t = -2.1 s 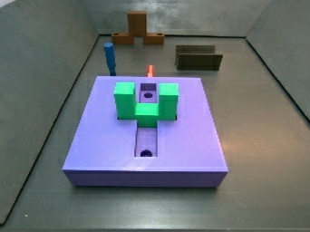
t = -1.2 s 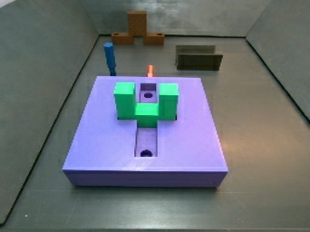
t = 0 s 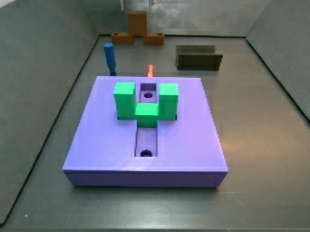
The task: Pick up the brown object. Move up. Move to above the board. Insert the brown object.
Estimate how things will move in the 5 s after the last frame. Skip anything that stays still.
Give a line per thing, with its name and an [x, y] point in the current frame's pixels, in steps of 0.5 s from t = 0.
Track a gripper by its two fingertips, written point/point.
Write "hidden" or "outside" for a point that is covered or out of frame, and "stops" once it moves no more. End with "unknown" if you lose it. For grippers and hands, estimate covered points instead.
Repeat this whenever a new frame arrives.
brown T-shaped block: [138, 30] [138, 30] [138, 30] [138, 30] [136, 30] [135, 29] [133, 26] [133, 18] [132, 0] hidden hidden
gripper: [149, 11]/[124, 9] [147, 18]/[122, 16] [147, 25]/[122, 23] [147, 26]/[122, 24] [141, 23]/[130, 23] [139, 24]/[128, 24] [138, 25]/[127, 24] [138, 13]/[126, 12] outside outside outside

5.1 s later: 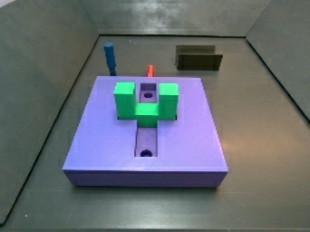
brown T-shaped block: hidden hidden hidden hidden [151, 17] [143, 34] [142, 47] [139, 59] [139, 70] [146, 76] [155, 79]
gripper: outside outside outside outside outside [145, 18]/[128, 10] [143, 32]/[134, 21] [138, 48]/[139, 36] [138, 60]/[141, 48] [148, 63]/[148, 52] [154, 68]/[156, 55]

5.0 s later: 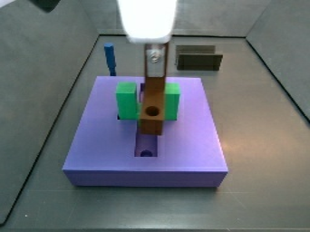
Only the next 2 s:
brown T-shaped block: [155, 79] [144, 84] [150, 92] [149, 101] [148, 106]
gripper: [154, 68]/[156, 55] [143, 72]/[145, 59] [150, 81]/[150, 68] [151, 91]/[151, 77] [147, 95]/[147, 81]

